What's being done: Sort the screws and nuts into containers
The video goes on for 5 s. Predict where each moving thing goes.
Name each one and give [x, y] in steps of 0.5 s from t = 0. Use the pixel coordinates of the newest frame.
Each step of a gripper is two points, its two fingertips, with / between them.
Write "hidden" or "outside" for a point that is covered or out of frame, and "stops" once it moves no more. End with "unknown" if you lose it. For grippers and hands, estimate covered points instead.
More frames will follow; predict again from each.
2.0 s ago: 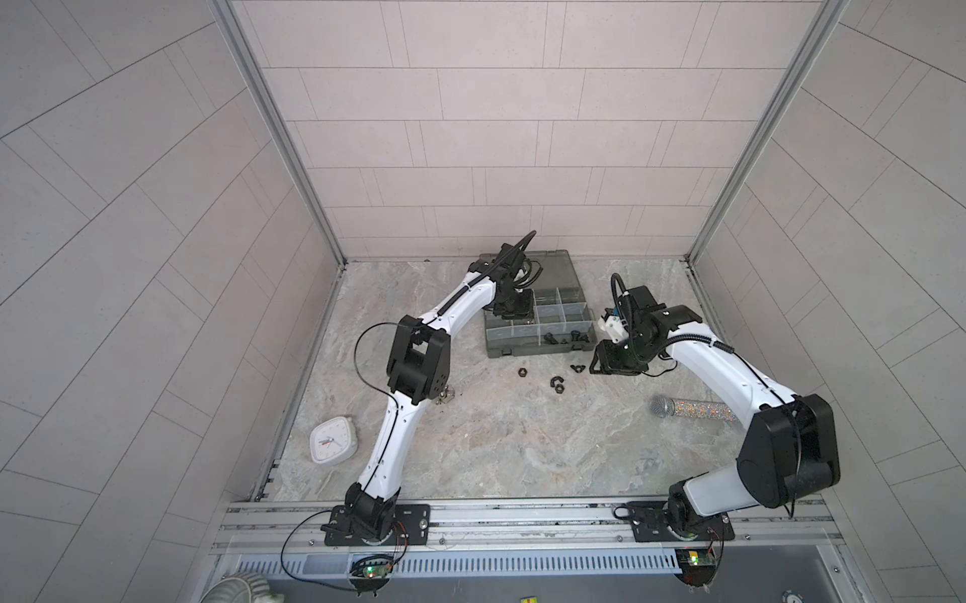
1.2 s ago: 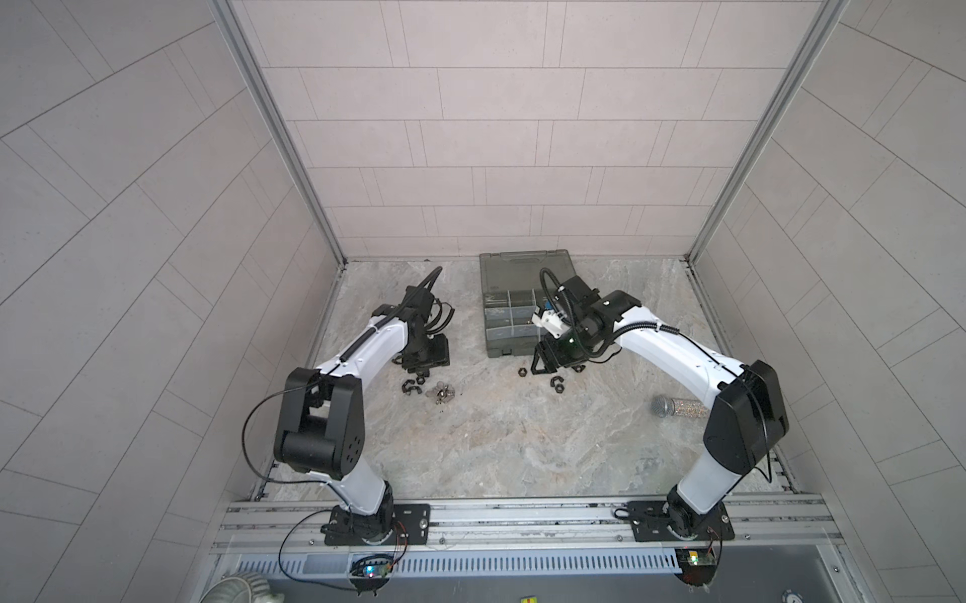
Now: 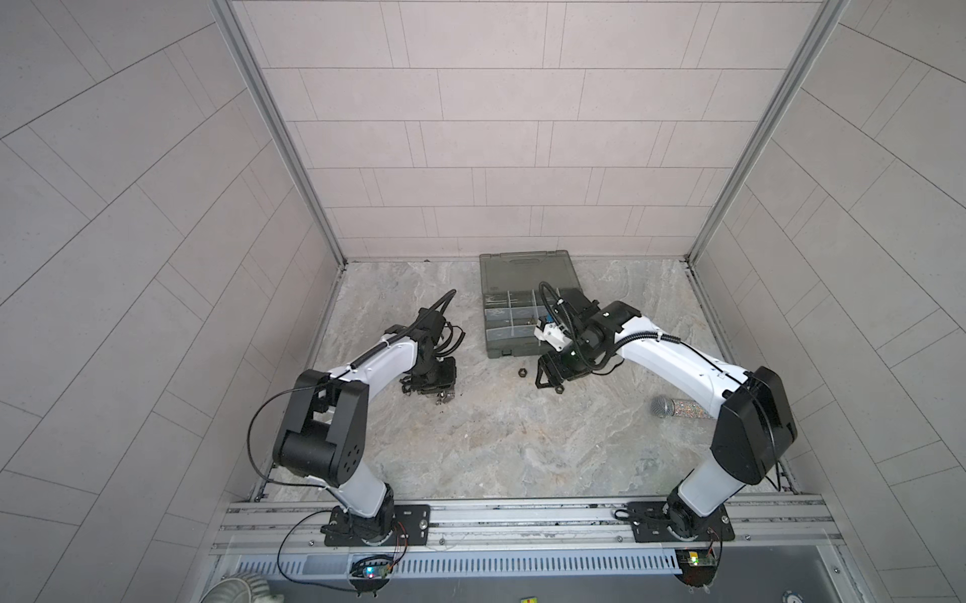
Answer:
silver wing nut: [447, 392] [447, 392] [447, 392] [449, 387] [455, 377] [474, 345] [499, 331] [512, 330] [512, 333] [509, 338] [507, 344]
silver wing nut: [445, 398] [445, 398] [445, 398] [456, 397] [478, 395] stops
left gripper: [441, 390]/[453, 386] [442, 389]/[454, 384] [444, 389]/[453, 386] [448, 383]/[453, 382] [453, 372]/[458, 370] [472, 339]/[476, 338] [498, 326]/[502, 325] [510, 325]/[516, 323] [502, 338]/[510, 337] [489, 360]/[498, 360] [475, 383]/[486, 383]
right gripper: [537, 386]/[555, 386] [548, 390]/[563, 393] [553, 388]/[564, 392] [555, 388]/[566, 392] [557, 389]/[570, 393] [564, 384]/[579, 387] [574, 377]/[590, 381] [582, 374]/[598, 377] [580, 374]/[597, 377] [573, 376]/[591, 379] [566, 378]/[584, 381]

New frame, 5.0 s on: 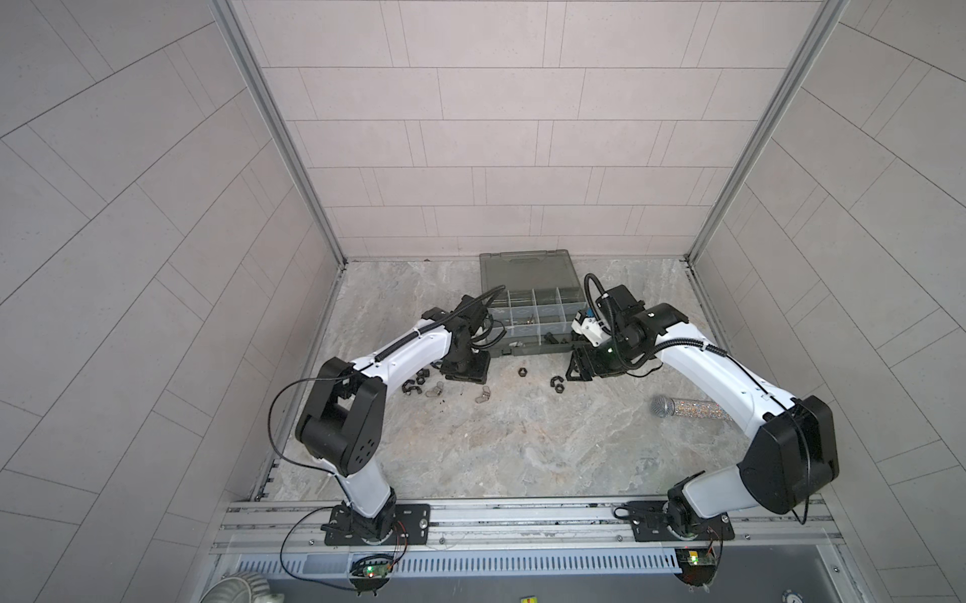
silver wing nut: [483, 395] [483, 395] [483, 395] [482, 393] [496, 368] [515, 331] [516, 340] stops
left gripper: [475, 383]/[486, 383] [477, 391]/[488, 391] [479, 399]/[490, 399] [481, 393]/[488, 393] [495, 366]/[501, 366] [513, 328]/[520, 328] [513, 335]/[523, 335] [498, 347]/[509, 347] [445, 388]/[457, 388] [438, 391]/[450, 390] [435, 393]/[449, 392]
right gripper: [566, 378]/[584, 381] [565, 382]/[585, 385] [568, 385]/[587, 388] [566, 386]/[586, 389] [569, 386]/[588, 389] [574, 383]/[593, 387] [574, 380]/[594, 385] [562, 376]/[582, 379] [535, 384]/[555, 384] stops

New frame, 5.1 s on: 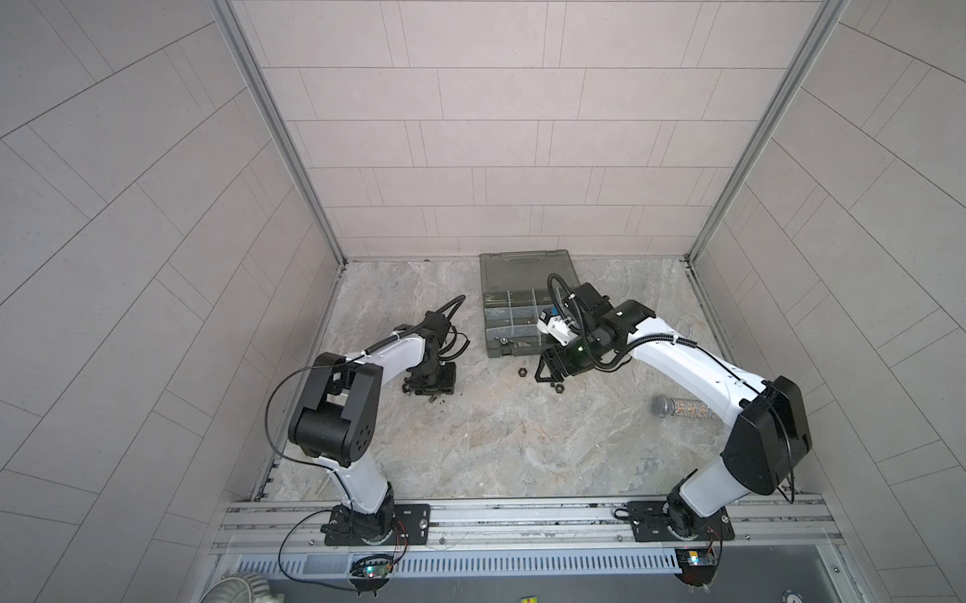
silver wing nut: [435, 393] [441, 390] [459, 358] [489, 342] [505, 339] stops
left gripper: [435, 393]/[448, 392] [441, 389]/[448, 387] [458, 357]/[464, 355] [488, 340]/[494, 339] [503, 336]/[509, 336] [506, 330]/[514, 330] [488, 325]/[498, 323] [454, 323]/[463, 317] [470, 316]/[479, 309] [486, 310]/[494, 302] [497, 308]/[505, 299]
right gripper: [536, 380]/[555, 381] [540, 379]/[560, 381] [551, 376]/[570, 380] [560, 376]/[579, 381] [569, 378]/[588, 384] [575, 378]/[595, 384] [572, 370]/[590, 375] [563, 357]/[580, 362] [569, 349]/[584, 354] [575, 340]/[587, 347] [579, 339]/[590, 346]

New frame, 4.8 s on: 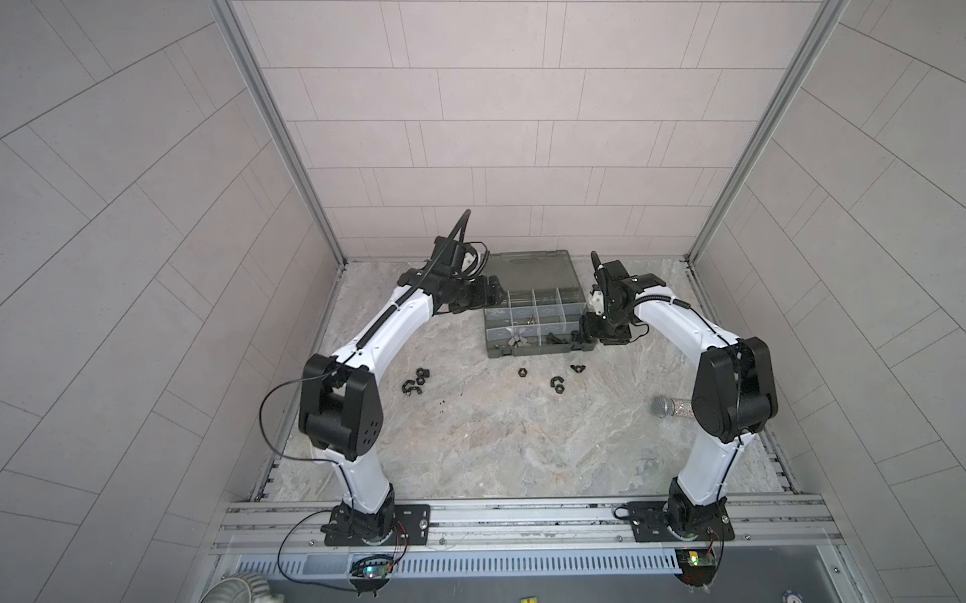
black wing nut: [578, 368] [578, 368] [578, 368] [578, 368] [578, 368] [577, 368] [577, 367] [582, 357] [589, 324] [581, 312] [576, 316]
left gripper: [497, 306]/[504, 297] [499, 313]/[507, 304] [502, 320]/[510, 311] [500, 326]/[509, 317] [499, 327]/[508, 318] [500, 327]/[509, 318] [502, 327]/[511, 318] [505, 324]/[514, 315] stops
right gripper: [580, 335]/[590, 342] [577, 347]/[588, 354] [575, 359]/[586, 365] [572, 365]/[584, 369] [571, 366]/[583, 369] [572, 365]/[580, 368] [573, 364]/[580, 366] [579, 353]/[585, 356] [586, 320]/[592, 323] [579, 307]/[585, 310] [577, 305]/[587, 310]

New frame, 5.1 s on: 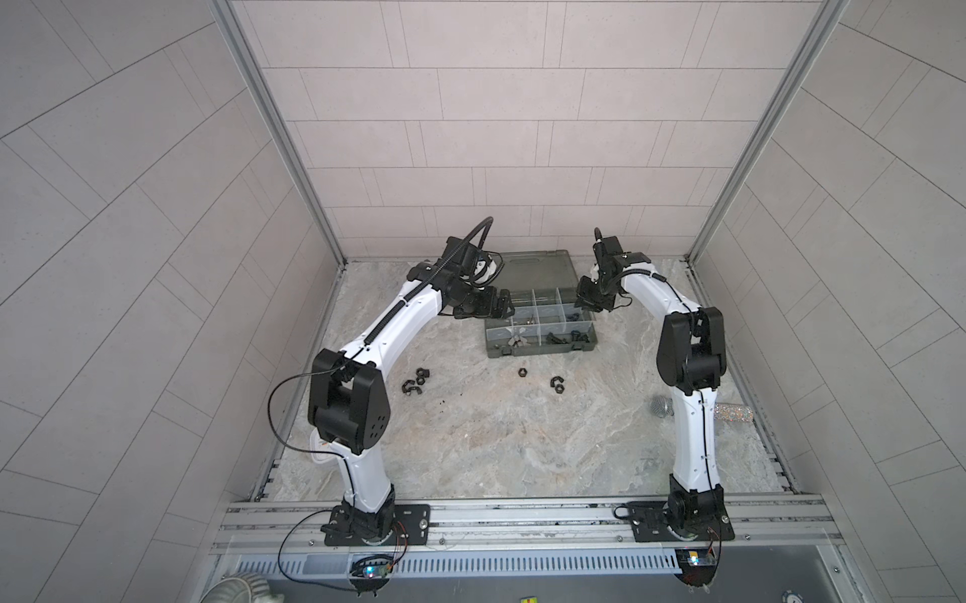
black wing nut: [555, 380] [555, 380] [555, 380] [555, 380] [555, 380] [556, 379] [557, 376] [568, 330] [575, 312] stops
left gripper: [506, 318]/[515, 309] [506, 319]/[515, 310] [499, 335]/[508, 326] [493, 343]/[502, 335] [490, 345]/[499, 338] [487, 347]/[496, 339] [486, 346]/[495, 337] [485, 341]/[494, 332] [487, 335]/[496, 326] [487, 332]/[496, 323] [478, 335]/[487, 327]
right gripper: [577, 305]/[587, 311] [575, 316]/[589, 322] [554, 371]/[569, 373] [548, 377]/[564, 380] [548, 380]/[563, 383] [551, 378]/[560, 379] [553, 373]/[560, 375] [566, 326]/[572, 328] [573, 308]/[580, 311] stops

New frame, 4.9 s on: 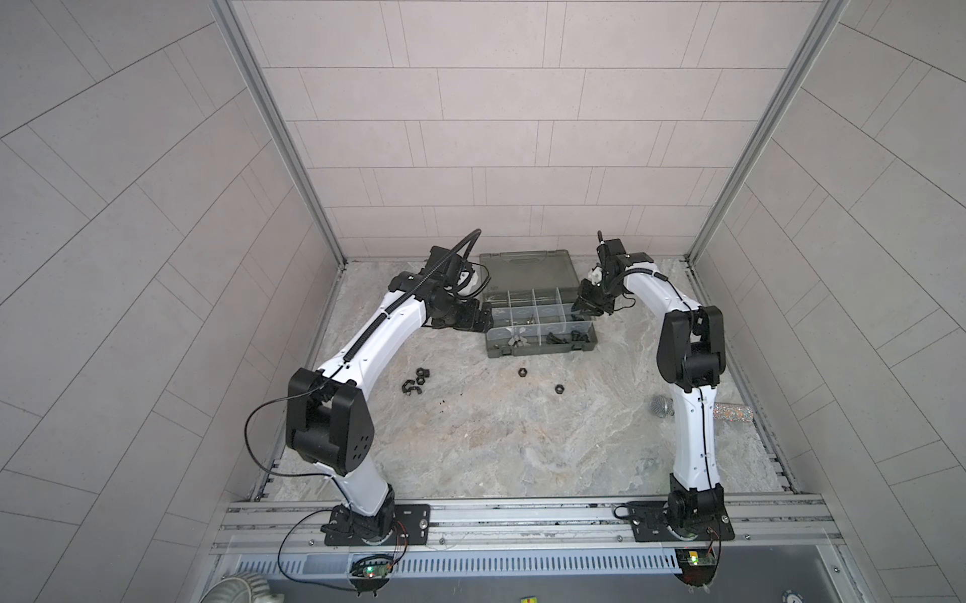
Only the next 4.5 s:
grey compartment organizer box: [536, 305] [536, 305] [536, 305] [536, 305] [536, 305] [501, 314] [490, 321] stops
silver wing nut: [507, 344] [507, 344] [507, 344] [507, 344] [507, 344] [481, 356] [475, 365] stops
silver wing nut: [515, 342] [515, 342] [515, 342] [515, 342] [515, 342] [489, 354] [483, 364] stops
silver wing nut: [510, 335] [510, 335] [510, 335] [510, 335] [510, 335] [486, 350] [480, 361] stops
black wing nut: [575, 317] hidden [575, 317] [575, 317] [575, 317] [543, 326] [535, 331] stops
black wing nut: [580, 315] hidden [580, 315] [580, 315] [580, 315] [548, 326] [539, 331] stops
left gripper: [485, 332]/[494, 323] [438, 357]/[448, 353] [436, 356]/[447, 351] [433, 358]/[443, 353] [432, 360]/[442, 356] [430, 360]/[441, 356] [428, 361]/[439, 356] [421, 368]/[432, 362] [411, 378]/[423, 372] [401, 387]/[414, 381]
right gripper: [572, 311]/[584, 317] [551, 318]/[568, 323] [586, 308]/[598, 312] [583, 311]/[595, 315] [586, 311]/[596, 314] [552, 318]/[563, 321] [538, 325]/[550, 328] [536, 329]/[548, 332] [540, 333]/[554, 336] [545, 336]/[560, 339]

